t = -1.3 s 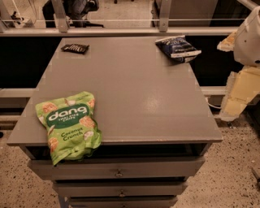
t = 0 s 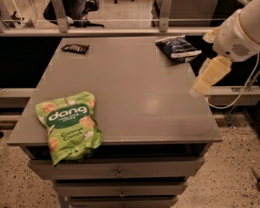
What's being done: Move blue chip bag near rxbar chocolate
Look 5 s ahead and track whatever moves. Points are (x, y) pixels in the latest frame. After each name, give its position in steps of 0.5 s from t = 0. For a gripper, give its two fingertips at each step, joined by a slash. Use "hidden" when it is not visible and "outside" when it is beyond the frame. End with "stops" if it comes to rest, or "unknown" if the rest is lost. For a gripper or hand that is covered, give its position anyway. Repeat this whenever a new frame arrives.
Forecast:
blue chip bag: (178, 49) (178, 49) (178, 49) (178, 49) (178, 49) (174, 43) (170, 38) (167, 33) (163, 36) (140, 35) (126, 36)
robot gripper with yellow fingers: (193, 94)/(204, 38) (182, 82)/(194, 39) (172, 70)/(184, 40) (164, 61)/(177, 41) (163, 59)/(173, 42) (166, 50)/(172, 38) (168, 41)/(172, 35) (170, 34)/(171, 31) (166, 36)/(167, 34) (142, 36)/(144, 33) (127, 36)/(128, 33)

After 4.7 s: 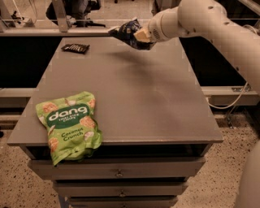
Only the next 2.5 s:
blue chip bag: (133, 35) (122, 36) (111, 37) (103, 39) (102, 41) (102, 43)
robot gripper with yellow fingers: (134, 35)/(136, 33) (123, 36)/(125, 33) (111, 36)/(113, 34) (102, 37)/(104, 34) (98, 39)/(101, 36) (89, 45)/(98, 34)

